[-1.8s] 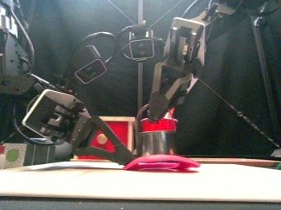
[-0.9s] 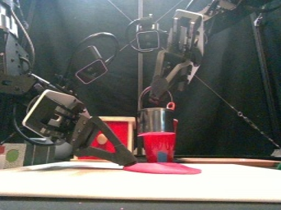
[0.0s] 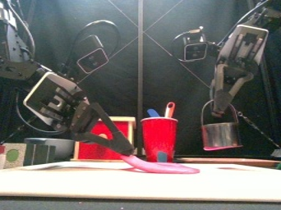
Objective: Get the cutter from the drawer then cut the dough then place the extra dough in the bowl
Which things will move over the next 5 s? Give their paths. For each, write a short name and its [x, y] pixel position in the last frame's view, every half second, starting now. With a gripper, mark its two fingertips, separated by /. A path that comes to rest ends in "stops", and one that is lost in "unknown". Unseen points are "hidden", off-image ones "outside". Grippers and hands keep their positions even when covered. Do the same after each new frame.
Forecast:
round metal cutter with handle: [220, 127] [223, 139] [225, 147] stops
robot's left gripper: [121, 134]/[117, 132] [125, 122]/[122, 119] [125, 122]/[122, 118] [132, 113]/[130, 108] [138, 119]/[140, 107] [137, 133]/[142, 118] [134, 125]/[134, 114] [139, 135]/[145, 126] [136, 150]/[143, 146] [137, 151]/[142, 148] [136, 151]/[140, 147]
robot's right gripper: [217, 101]/[214, 109] [223, 111]/[219, 120] [221, 104]/[215, 120] [212, 81]/[205, 103] [207, 79]/[200, 98] [209, 82]/[202, 100] [212, 85]/[204, 103] [214, 87]/[206, 104] stops

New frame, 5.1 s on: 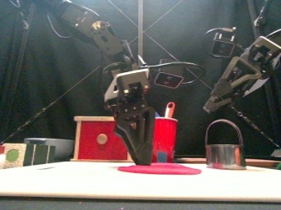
pink dough ring: [159, 169] [159, 169] [160, 148] [128, 121] [97, 95] [76, 96] [64, 116] [54, 133] hidden hidden hidden
robot's left gripper: [136, 151]/[140, 148] [136, 151]/[138, 149] [146, 112]/[147, 106] [132, 75]/[132, 67] [101, 66]/[101, 60] [70, 73]/[72, 69] [62, 99]/[66, 96] [58, 113]/[62, 110] [53, 117]/[59, 113] [41, 126]/[51, 121] [41, 124]/[54, 114]
robot's right gripper: [215, 88]/[207, 105] [215, 88]/[207, 105] [216, 89]/[208, 106] [215, 90]/[208, 106] [215, 91]/[208, 107] [215, 93]/[208, 109] [215, 95]/[208, 111] [215, 96]/[209, 112] [215, 97]/[209, 113] [216, 103]/[210, 118] [215, 103]/[209, 118]

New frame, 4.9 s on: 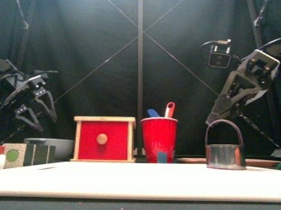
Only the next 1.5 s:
robot's left gripper: [41, 125]/[54, 115] [59, 108]/[66, 98] [72, 81]/[67, 69] [77, 84]/[65, 69]
robot's right gripper: [216, 103]/[209, 118] [203, 88]/[197, 104] [195, 68]/[188, 85] [197, 67]/[190, 84]

